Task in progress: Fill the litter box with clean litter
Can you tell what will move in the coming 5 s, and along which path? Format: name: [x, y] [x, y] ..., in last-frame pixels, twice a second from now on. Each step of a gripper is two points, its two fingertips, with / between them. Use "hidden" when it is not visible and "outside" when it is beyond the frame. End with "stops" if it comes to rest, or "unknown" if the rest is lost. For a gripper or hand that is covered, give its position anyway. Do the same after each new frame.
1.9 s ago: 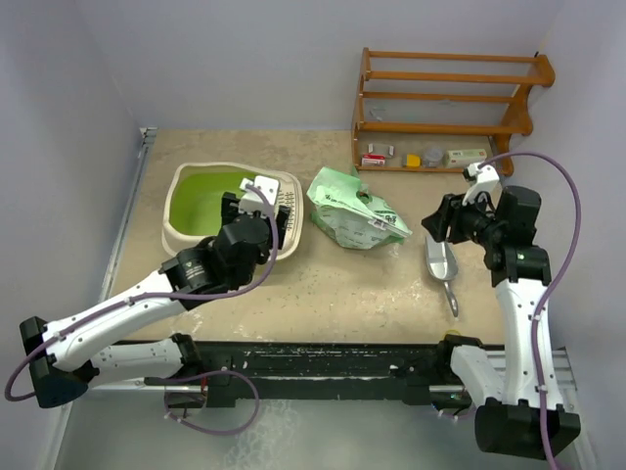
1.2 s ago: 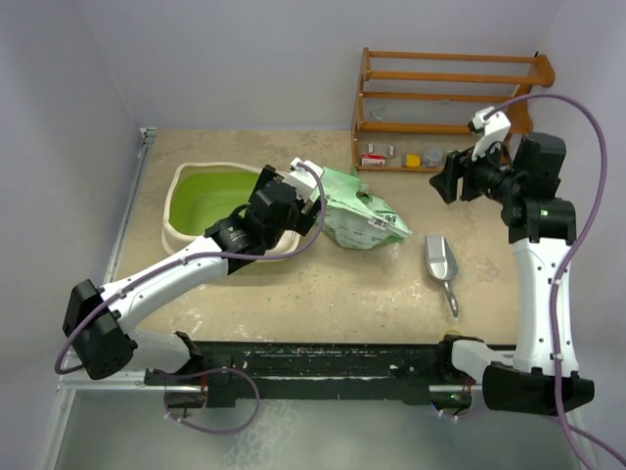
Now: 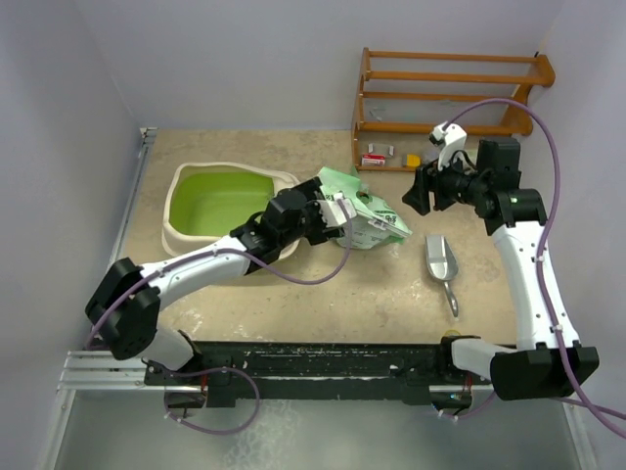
robot's left gripper: [314, 188]/[329, 220] [321, 196]/[324, 204] [323, 206]/[324, 207] stops
robot's right gripper: [405, 197]/[424, 186] [405, 231]/[423, 222] [419, 250]/[429, 235] [411, 222]/[417, 205] [390, 227]/[395, 209] [384, 234]/[389, 221] [379, 229]/[384, 214] [374, 225]/[379, 211] [371, 221]/[375, 209] stops

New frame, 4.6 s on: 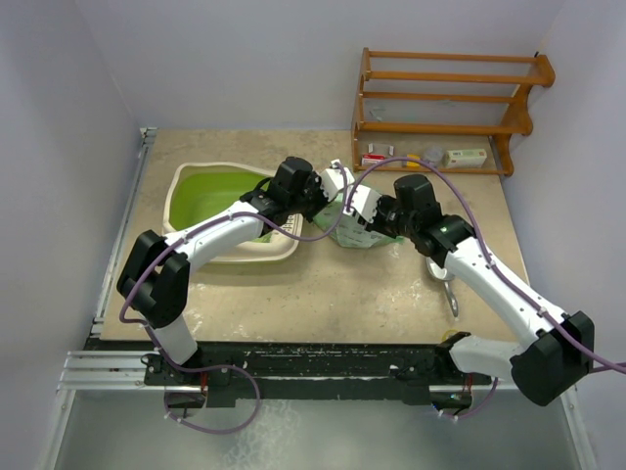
robot's right gripper: [372, 218]/[375, 210] [375, 218]/[378, 211] [379, 217]/[383, 209] [417, 193]/[424, 188] [480, 201]/[488, 199] [474, 226]/[481, 225] [474, 230]/[481, 230] [477, 232]/[485, 232] [479, 232]/[481, 233] [480, 232]/[482, 233] [471, 233]/[486, 233]

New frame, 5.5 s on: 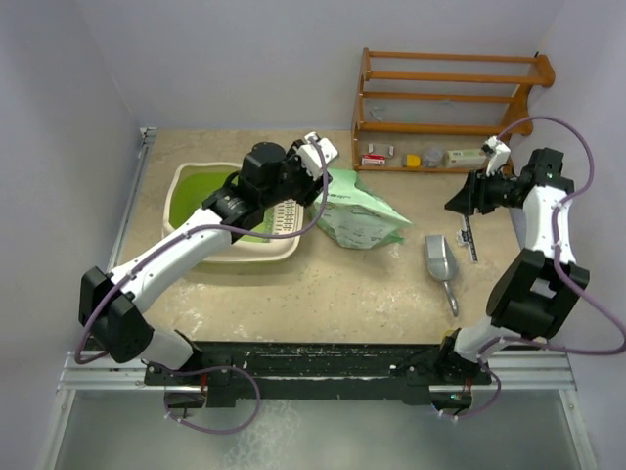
robot's left gripper: [311, 166]/[325, 183] [299, 176]/[314, 191] [316, 166]/[325, 177] [324, 186]/[330, 193] [329, 179]/[330, 180] [322, 189]/[322, 190] [323, 196]/[324, 198] [320, 200]/[321, 202] [318, 201]/[318, 203] [313, 198]/[314, 200] [313, 197]/[313, 199]
robot's right gripper: [446, 206]/[458, 202] [420, 223]/[423, 218] [419, 234]/[422, 228] [419, 234]/[424, 227] [428, 230]/[428, 230] [429, 225]/[430, 225] [415, 218]/[418, 215] [408, 215]/[413, 211] [391, 209]/[397, 205] [389, 214]/[393, 209] [393, 215]/[398, 210]

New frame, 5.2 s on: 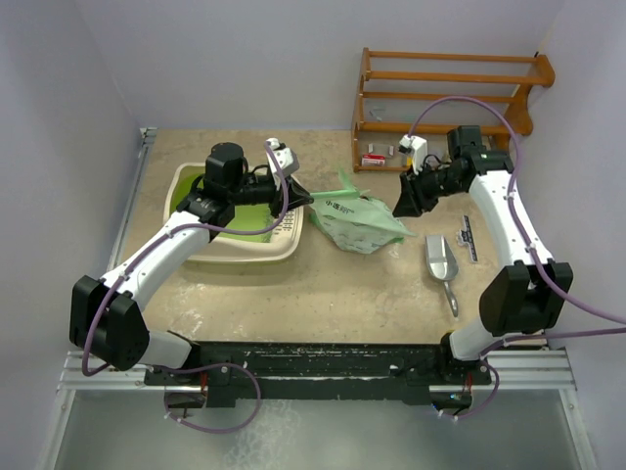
green litter bag: [358, 219] [357, 215] [355, 213] [357, 211] [360, 208] [363, 206] [365, 203] [366, 201] [367, 201] [366, 202] [365, 205]
robot's left gripper: [313, 198]/[314, 199] [315, 196]/[315, 197] [320, 149]/[321, 151] [309, 147]/[312, 151] [314, 154]/[324, 164] [326, 158]/[336, 169] [326, 163]/[335, 179] [321, 153]/[335, 170] [340, 162]/[343, 167] [347, 163]/[348, 164] [351, 167]/[353, 172]
robot's right gripper: [393, 214]/[399, 208] [384, 222]/[388, 217] [383, 224]/[387, 221] [385, 222]/[385, 222] [400, 201]/[401, 201] [409, 183]/[409, 183] [410, 167]/[410, 167] [409, 168]/[409, 168] [409, 172]/[410, 172] [413, 157]/[414, 157] [414, 156]/[415, 155]

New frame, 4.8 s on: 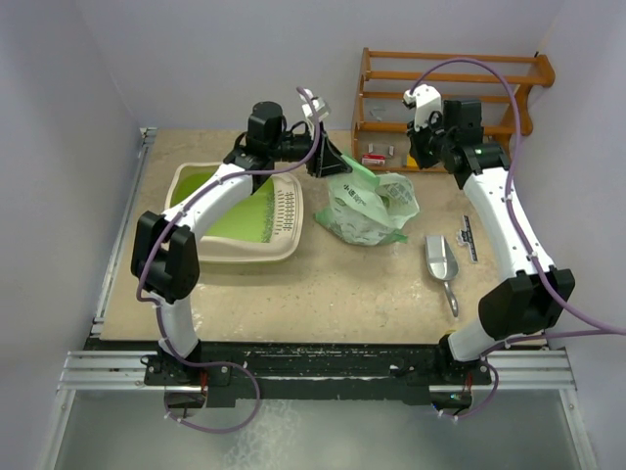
robot's left gripper: [349, 162]/[352, 168] [350, 176]/[350, 177] [336, 154]/[347, 169] [317, 142]/[331, 160] [313, 162]/[329, 178] [328, 175]/[335, 184] [336, 176]/[339, 180] [338, 177]/[338, 178] [335, 176]/[338, 179] [338, 173]/[341, 178] [349, 187]/[350, 188]
robot's right gripper: [413, 152]/[415, 151] [456, 203]/[469, 203] [451, 253]/[465, 252] [460, 261]/[474, 261] [448, 237]/[461, 236] [423, 223]/[434, 217] [406, 210]/[416, 202] [400, 213]/[411, 205] [400, 219]/[411, 210] [401, 222]/[411, 213] [405, 212]/[406, 212]

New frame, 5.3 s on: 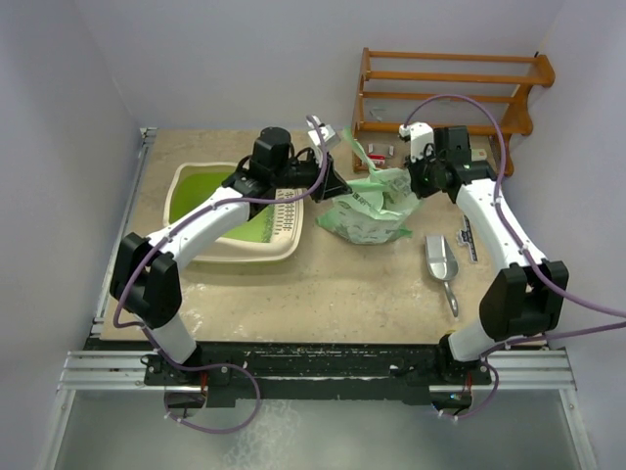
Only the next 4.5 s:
green litter bag: [370, 207] [376, 206] [374, 208] [372, 209] [372, 210] [372, 213] [373, 216] [375, 217] stops
robot's left gripper: [351, 188]/[351, 189] [354, 189]/[355, 191] [354, 186]/[355, 187] [354, 185]/[355, 186] [355, 185]/[355, 186] [355, 187]/[356, 189] [356, 186]/[360, 191] [362, 191]/[362, 192] [363, 182]/[368, 190] [348, 148]/[362, 167]
robot's right gripper: [415, 187]/[416, 187] [418, 177]/[422, 175] [403, 190]/[417, 178] [399, 222]/[410, 211] [395, 226]/[403, 219] [390, 201]/[391, 201] [389, 231]/[389, 231] [389, 235]/[389, 235] [408, 235]/[408, 235] [455, 190]/[473, 186]

